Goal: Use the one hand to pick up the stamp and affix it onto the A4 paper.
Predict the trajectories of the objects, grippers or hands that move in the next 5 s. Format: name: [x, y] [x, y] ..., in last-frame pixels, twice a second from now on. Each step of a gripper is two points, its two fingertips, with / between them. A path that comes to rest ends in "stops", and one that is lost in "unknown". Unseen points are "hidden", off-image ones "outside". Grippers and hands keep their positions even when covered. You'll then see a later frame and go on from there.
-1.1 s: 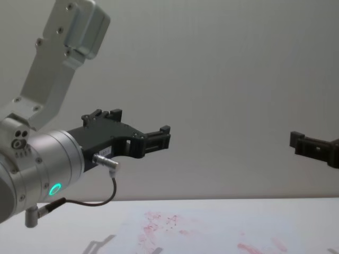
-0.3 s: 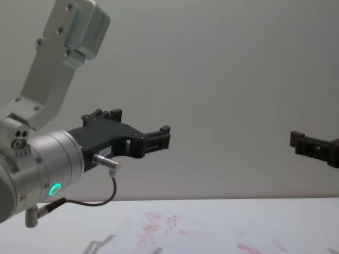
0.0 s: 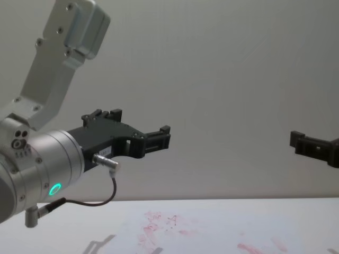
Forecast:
wooden stamp: hidden hidden hidden hidden hidden hidden hidden hidden [338, 239] [280, 223] [254, 242]
right gripper: [293, 138]/[338, 124] [314, 160]/[338, 147] outside outside outside outside outside outside [334, 232]/[338, 229] [269, 218]/[284, 214] [242, 238]/[259, 234]

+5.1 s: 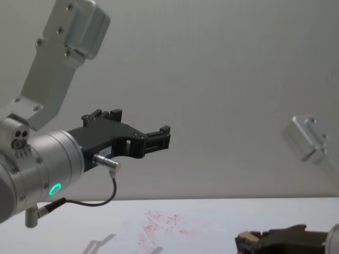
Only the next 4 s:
wooden stamp: [250, 247] [248, 251] [257, 225] [285, 194] [326, 212] hidden hidden hidden hidden
right gripper: [238, 244]/[256, 239] [236, 250]/[254, 244] [246, 221]/[263, 217] [273, 186]/[290, 183] [314, 203]/[332, 200] outside outside outside outside

